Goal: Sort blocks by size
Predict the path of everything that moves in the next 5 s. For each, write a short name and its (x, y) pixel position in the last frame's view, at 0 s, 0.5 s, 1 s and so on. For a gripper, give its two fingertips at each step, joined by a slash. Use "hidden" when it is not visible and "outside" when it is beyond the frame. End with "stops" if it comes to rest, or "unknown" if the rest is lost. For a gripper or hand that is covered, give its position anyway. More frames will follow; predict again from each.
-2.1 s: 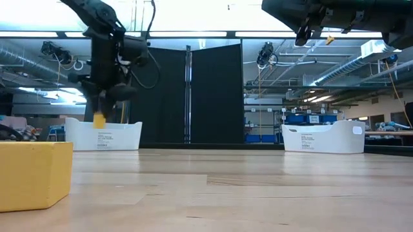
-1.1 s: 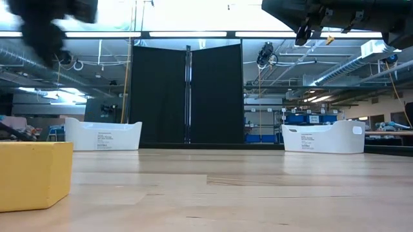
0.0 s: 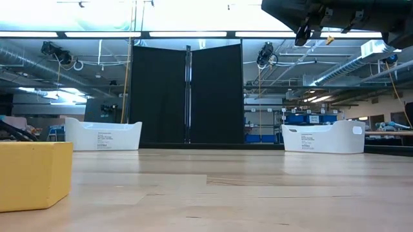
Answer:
large yellow block: (32, 175) (32, 175) (32, 175) (32, 175) (32, 175) (141, 51) (237, 84) (294, 103) hidden hidden hidden
robot's right gripper: (262, 1)/(262, 6) outside/(224, 5) (146, 20)/(133, 60) (26, 148)/(69, 148) (14, 187)/(47, 176) (125, 61)/(132, 64) (273, 86)/(280, 85) (291, 112)/(304, 110) (282, 108)/(297, 108) (276, 104)/(289, 105) (271, 101)/(283, 103)

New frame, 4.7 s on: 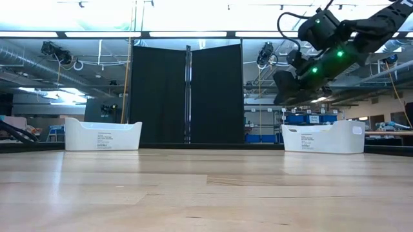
robot's left gripper: outside outside outside outside outside outside outside (14, 87)/(12, 89) (87, 72)/(94, 74) (101, 95)/(107, 98) (99, 119)/(108, 120)
robot's right gripper: (274, 103)/(287, 104) (269, 99)/(281, 101) (268, 98)/(280, 100) (268, 98)/(280, 100) (268, 98)/(280, 100) (268, 98)/(280, 100) (268, 98)/(280, 100) (262, 87)/(272, 92) (245, 85)/(253, 92) (225, 76)/(233, 86) (218, 53)/(225, 66)

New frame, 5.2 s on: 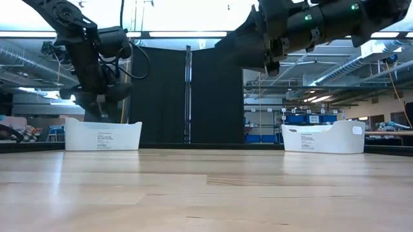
large green block: hidden hidden hidden hidden hidden hidden hidden hidden hidden (2, 68) (127, 97)
robot's left gripper: (100, 120)/(113, 121) (128, 70)/(140, 60) (127, 55)/(137, 42) (127, 53)/(136, 39) (127, 53)/(136, 39) (126, 53)/(136, 39) (126, 53)/(136, 39) (126, 53)/(136, 39) (126, 51)/(136, 37) (128, 42)/(137, 26) (125, 36)/(133, 19)
robot's right gripper: (216, 48)/(222, 63) (145, 26)/(152, 51) outside outside outside outside outside outside outside outside (115, 91)/(124, 92)

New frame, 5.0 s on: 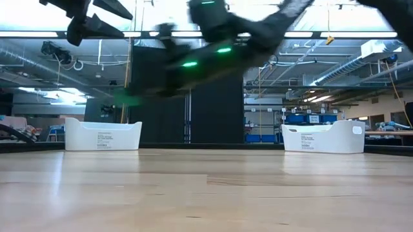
large green block: (127, 97) (276, 82) (301, 123) hidden hidden hidden hidden hidden hidden hidden hidden
robot's left gripper: (125, 36)/(133, 19) (134, 44)/(144, 28) (142, 40)/(153, 23) (137, 31)/(146, 12) (153, 27)/(153, 27) (128, 39)/(128, 38) (130, 61)/(130, 61) (107, 51)/(107, 51) (100, 40)/(100, 40) (108, 62)/(108, 61) (109, 64)/(109, 63)
robot's right gripper: (115, 91)/(124, 92) (267, 78)/(274, 79) (296, 98)/(306, 97) (279, 80)/(286, 84) (309, 33)/(308, 34) (326, 52)/(326, 52) (339, 61)/(339, 61) (340, 58)/(339, 58) (339, 58)/(337, 60) (339, 55)/(336, 57) (338, 54)/(336, 56)

